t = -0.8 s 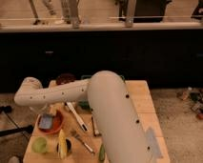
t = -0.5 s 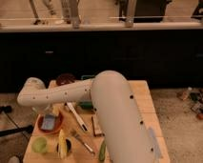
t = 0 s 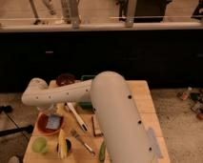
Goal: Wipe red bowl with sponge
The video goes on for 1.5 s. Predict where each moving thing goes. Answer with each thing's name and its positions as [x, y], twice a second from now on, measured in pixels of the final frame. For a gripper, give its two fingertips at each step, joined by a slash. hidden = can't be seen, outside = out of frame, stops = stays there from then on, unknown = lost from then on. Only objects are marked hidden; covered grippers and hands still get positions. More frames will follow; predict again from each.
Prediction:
blue sponge: [54, 122] [52, 118] [46, 120] [49, 121]
robot's right gripper: [55, 117]/[54, 117] [55, 112]/[53, 112] [48, 114]/[47, 114] [51, 116]/[50, 116]

